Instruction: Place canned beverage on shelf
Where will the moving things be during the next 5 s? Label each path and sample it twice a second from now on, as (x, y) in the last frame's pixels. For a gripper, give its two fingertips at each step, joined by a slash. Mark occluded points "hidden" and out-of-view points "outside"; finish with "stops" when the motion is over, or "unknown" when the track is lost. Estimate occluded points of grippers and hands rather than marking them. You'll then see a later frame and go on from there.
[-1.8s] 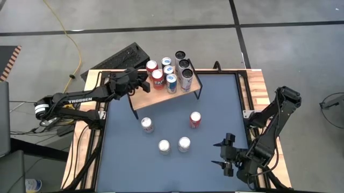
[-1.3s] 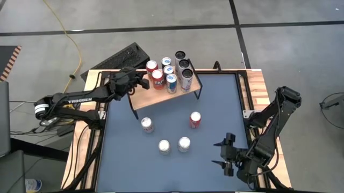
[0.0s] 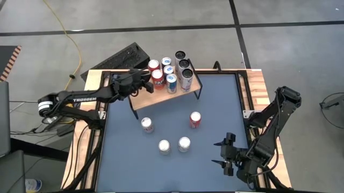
red soda can: (195, 120) (195, 120) (195, 120) (195, 120) (194, 120) (191, 121) (177, 130) (173, 134) stops
robot's left gripper: (152, 75)/(152, 75) (152, 90)/(152, 90) (171, 110)/(171, 117) (190, 126)/(189, 136) (176, 149)/(171, 160) (170, 157)/(165, 169) (168, 159)/(164, 170) (168, 155)/(164, 167) (158, 165)/(153, 177) (155, 167)/(150, 179) (155, 167)/(150, 179)
robot's right gripper: (212, 159)/(214, 145) (212, 158)/(213, 144) (211, 158)/(213, 144) (211, 134)/(217, 123) (209, 123)/(214, 112) (198, 122)/(201, 111) (193, 132)/(194, 120) (188, 132)/(188, 119) (175, 139)/(172, 126) (172, 140)/(168, 129) (172, 140)/(169, 130)

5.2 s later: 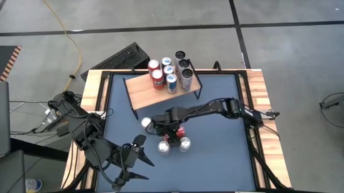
red soda can: (174, 134) (176, 132) (176, 126) (189, 114) (196, 128) (200, 133) (198, 133) stops
robot's left gripper: (155, 167)/(150, 179) (155, 166)/(150, 178) (152, 168)/(148, 180) (161, 150)/(160, 162) (179, 137)/(179, 148) (189, 124)/(190, 137) (193, 124)/(193, 138) (196, 125)/(195, 139) (197, 124)/(196, 140) (199, 125)/(198, 141) (199, 123)/(199, 138)
robot's right gripper: (173, 141)/(171, 131) (174, 137)/(172, 128) (171, 129)/(170, 119) (185, 117)/(188, 107) (197, 133)/(196, 121) (202, 140)/(199, 127) (200, 139)/(198, 126) (198, 139)/(196, 125) stops

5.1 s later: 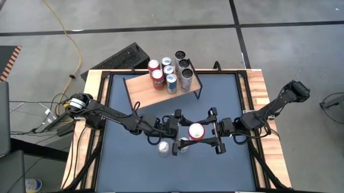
red soda can: (196, 132) (196, 132) (195, 132) (195, 131) (196, 131) (196, 130) (193, 124) (183, 116) (171, 104) (163, 97) (160, 95)
robot's left gripper: (199, 123)/(199, 138) (200, 125)/(198, 141) (200, 121)/(199, 138) (200, 121)/(200, 136) (200, 121)/(200, 136) (200, 121)/(200, 135) (199, 118)/(200, 133) (185, 108)/(188, 121) (166, 94)/(173, 105) (159, 87)/(163, 96) (162, 88)/(166, 98)
robot's right gripper: (197, 138)/(195, 124) (197, 139)/(194, 125) (197, 138)/(194, 125) (197, 139)/(194, 125) (197, 139)/(194, 126) (197, 139)/(195, 122) (207, 141)/(204, 122) (221, 150)/(217, 129) (223, 153)/(219, 133) stops

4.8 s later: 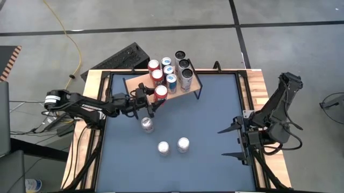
robot's left gripper: (161, 89)/(165, 99) (160, 86)/(164, 96) (158, 84)/(162, 93) (159, 84)/(164, 93) (161, 85)/(166, 95) (159, 83)/(166, 94) (155, 84)/(161, 95) (150, 87)/(156, 98) (140, 85)/(150, 92) (145, 90)/(153, 97) (145, 92)/(151, 99)

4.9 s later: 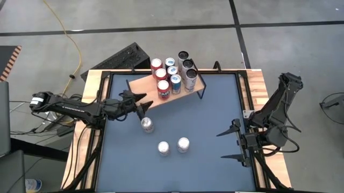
robot's left gripper: (147, 94)/(153, 101) (140, 92)/(144, 99) (149, 101)/(150, 103) (161, 101)/(161, 101) (161, 98)/(161, 98) (162, 96)/(162, 96) (163, 95)/(163, 95) (164, 95)/(164, 95) (161, 94)/(161, 94) (162, 92)/(162, 92) (163, 109)/(163, 109)

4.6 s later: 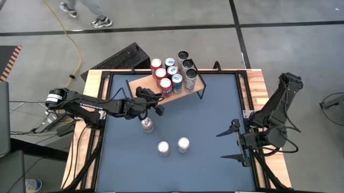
robot's left gripper: (163, 94)/(163, 94) (164, 117)/(164, 117) (167, 135)/(167, 135) (175, 138)/(175, 138) (180, 144)/(179, 149) (175, 141)/(172, 152) (163, 135)/(162, 146) (150, 122)/(151, 130) (154, 123)/(154, 133) (151, 118)/(151, 130) (149, 117)/(149, 129)
robot's right gripper: (222, 156)/(217, 137) (222, 158)/(216, 139) (214, 159)/(210, 141) (213, 158)/(210, 140) stops

